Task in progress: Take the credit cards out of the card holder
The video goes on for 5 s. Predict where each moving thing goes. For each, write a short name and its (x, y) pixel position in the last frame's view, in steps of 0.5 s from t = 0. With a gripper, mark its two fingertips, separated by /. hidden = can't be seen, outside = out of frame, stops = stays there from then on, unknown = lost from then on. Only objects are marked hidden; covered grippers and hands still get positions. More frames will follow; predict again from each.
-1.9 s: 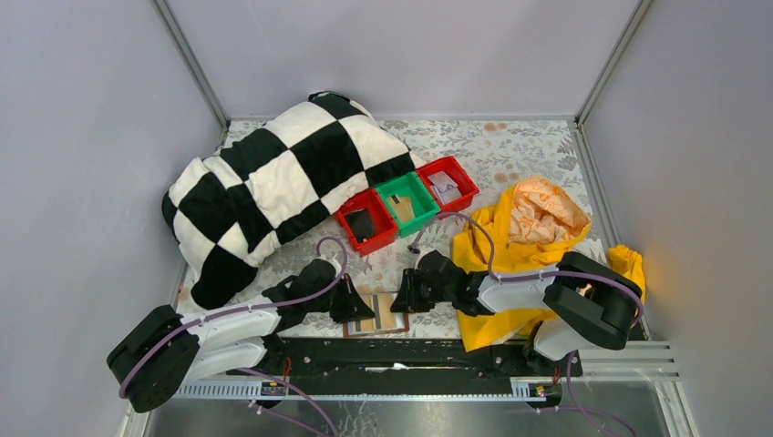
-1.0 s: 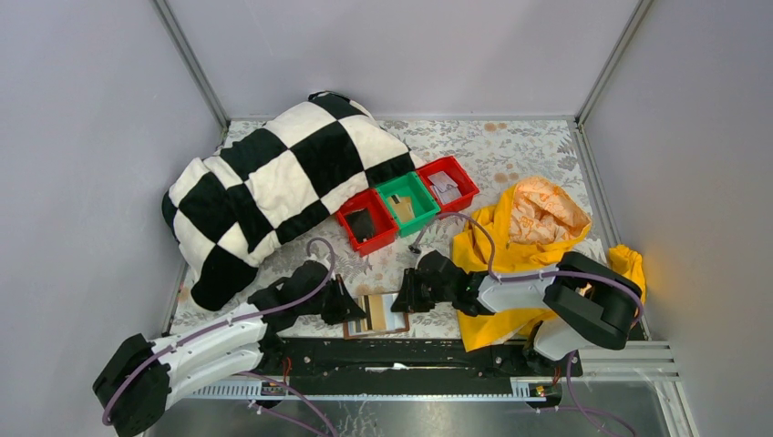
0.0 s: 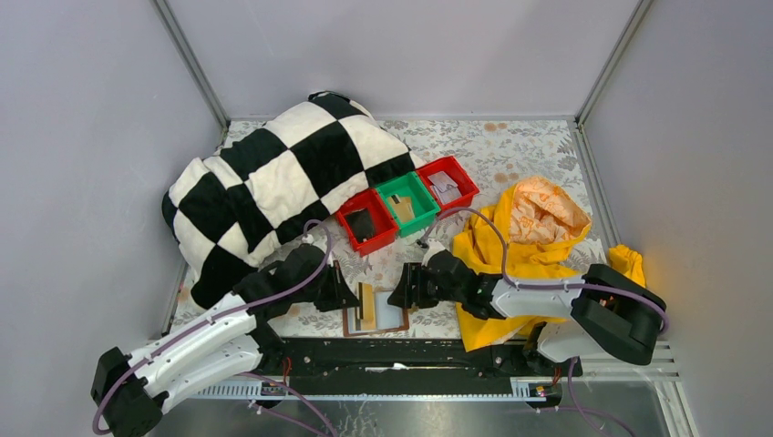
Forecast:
gold credit card with black stripe: (366, 302) (374, 297) (379, 297) (382, 273) (383, 252) hidden hidden hidden (409, 208) stops
robot's left gripper: (359, 303)/(359, 303) (366, 300)/(366, 300) (371, 299)/(371, 299) (368, 301)/(370, 301) (335, 267)/(363, 263) (325, 241)/(356, 231) (327, 221)/(359, 214) (323, 220)/(355, 213) (319, 223)/(351, 216) (326, 261)/(354, 250) (341, 310)/(363, 303)
robot's right gripper: (388, 301)/(404, 299) (386, 298)/(400, 297) (380, 296)/(384, 296) (384, 296)/(384, 296) (398, 208)/(398, 208) (415, 185)/(415, 185) (406, 166)/(406, 166) (408, 183)/(408, 183) (400, 204)/(414, 195) (405, 194)/(422, 188) (401, 302)/(415, 297)

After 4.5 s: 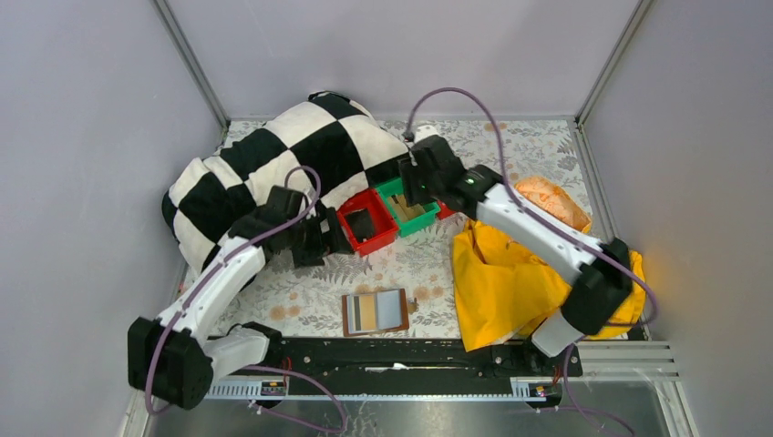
gold credit card with black stripe: (366, 314) (366, 314) (367, 314) (371, 313) (376, 312) stops
robot's left gripper: (326, 262)/(354, 251) (341, 310)/(363, 303) (346, 310)/(358, 305) (353, 308)/(358, 306) (352, 309)/(358, 306) (358, 303)/(364, 299) (368, 305)/(375, 301) (369, 308)/(375, 305) (368, 301)/(375, 297) (363, 310)/(370, 306) (366, 310)/(372, 307)
robot's right gripper: (405, 194)/(423, 189) (400, 302)/(414, 298) (370, 307)/(379, 305) (373, 313)/(380, 312) (387, 311)/(393, 311) (390, 304)/(394, 303) (387, 306)/(392, 305) (386, 312)/(391, 312) stops

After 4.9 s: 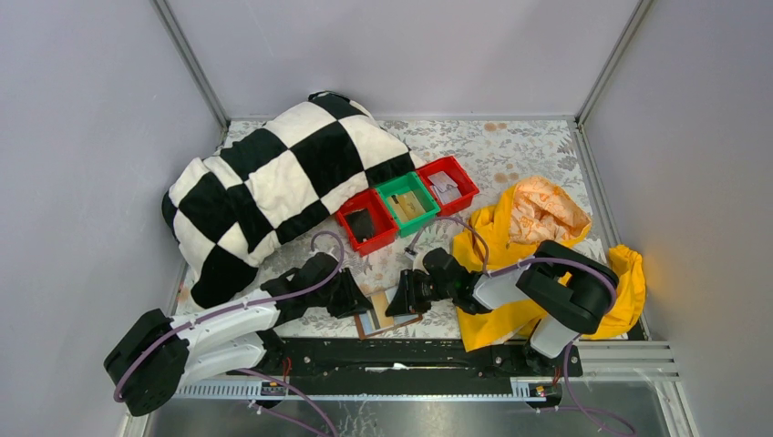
brown card holder: (388, 310) (388, 310) (389, 309) (388, 309) (392, 308) (393, 306) (396, 304) stops
gold credit card with black stripe: (382, 310) (382, 309) (382, 309) (382, 309) (386, 308) (388, 306) (391, 304) stops
robot's right gripper: (386, 313)/(389, 313) (385, 310)/(391, 311) (389, 306)/(391, 307) (389, 309)/(389, 309) (392, 306)/(393, 306) (393, 304)/(393, 304) (401, 302)/(401, 302) stops

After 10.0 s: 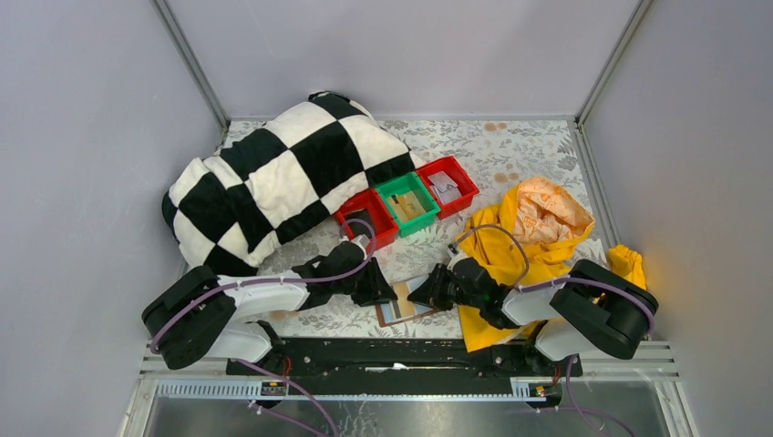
gold credit card with black stripe: (402, 299) (404, 298) (409, 297) stops
robot's left gripper: (390, 300)/(397, 298) (389, 301)/(397, 298) (391, 302)/(398, 299) (390, 302)/(398, 300) (385, 302)/(393, 300) (375, 302)/(387, 300) (394, 289)/(406, 286) (405, 292)/(415, 288) stops
robot's right gripper: (408, 297)/(411, 298) (411, 297)/(411, 297) (418, 295)/(418, 295) (423, 293)/(423, 293) (427, 291)/(427, 291) (429, 292)/(429, 292) (427, 291)/(427, 291) (425, 290)/(425, 290) (423, 291)/(423, 291) (419, 295)/(420, 295) (416, 296)/(416, 296)

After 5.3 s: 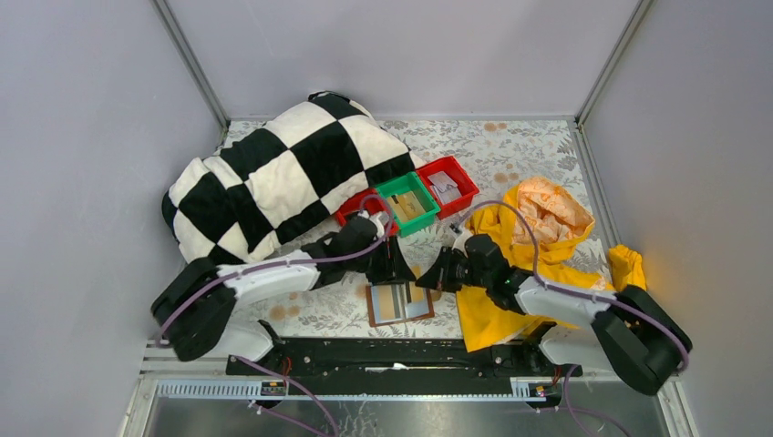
gold credit card with black stripe: (413, 285) (412, 237) (411, 206) stops
robot's left gripper: (405, 281)/(416, 278) (346, 237)/(361, 230) (329, 261)/(348, 253) (327, 260)/(346, 252) (342, 272)/(360, 265) (366, 294)/(381, 288) (374, 300)/(390, 294) (380, 299)/(396, 292) (385, 296)/(400, 290) (388, 296)/(403, 291) (379, 282)/(394, 278)
robot's right gripper: (417, 283)/(417, 283) (421, 206)/(421, 206) (414, 191)/(414, 191) (408, 202)/(416, 199) (405, 195)/(418, 192) (411, 294)/(420, 293) (415, 295)/(420, 295) (412, 293)/(416, 293) (410, 293)/(415, 293) (415, 295)/(420, 295) (415, 296)/(422, 295)

